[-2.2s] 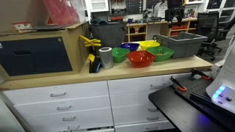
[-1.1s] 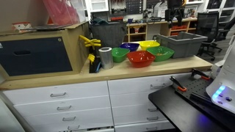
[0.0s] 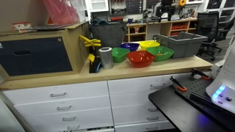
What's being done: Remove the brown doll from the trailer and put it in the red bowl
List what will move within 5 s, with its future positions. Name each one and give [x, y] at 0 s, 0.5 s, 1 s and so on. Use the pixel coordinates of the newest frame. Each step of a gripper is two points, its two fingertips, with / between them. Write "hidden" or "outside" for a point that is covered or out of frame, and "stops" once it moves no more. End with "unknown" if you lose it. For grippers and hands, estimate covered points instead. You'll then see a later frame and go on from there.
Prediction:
gripper: [168, 21]/[160, 22] [170, 20]/[161, 21] [176, 19]/[166, 20] [179, 24]/[169, 25] [179, 24]/[169, 25] [180, 29]/[170, 30] [180, 35]/[170, 37] [177, 40]/[168, 41] [174, 41]/[165, 42] [173, 44]/[164, 43] [170, 43]/[162, 42]

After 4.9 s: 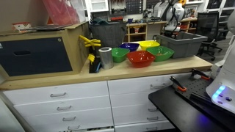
brown doll: hidden hidden hidden hidden hidden [173, 35] [174, 32] [168, 33] [160, 37] [159, 38] [155, 42]
gripper: [171, 43]/[162, 42] [171, 45]/[162, 43] [169, 49]/[163, 47] [167, 48]/[165, 48] [166, 42]/[165, 42] [176, 36]/[174, 36] [177, 32]/[176, 32] [169, 33]/[168, 33] [161, 37]/[160, 37] [160, 38]/[159, 38] [157, 42]/[156, 42]

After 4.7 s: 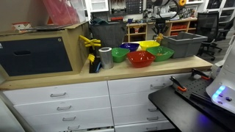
brown doll: [159, 39] [152, 44] [144, 51] [142, 56] [141, 59] [142, 60] stops
gripper: [160, 39]/[159, 39] [152, 45]/[151, 45] [145, 52]/[144, 52] [142, 57]/[141, 57] [140, 61]/[138, 61] [142, 58]/[135, 59] [145, 47]/[137, 49] [149, 38]/[140, 40] [153, 30]/[143, 31] [155, 20]/[145, 21] [156, 13]/[146, 14]

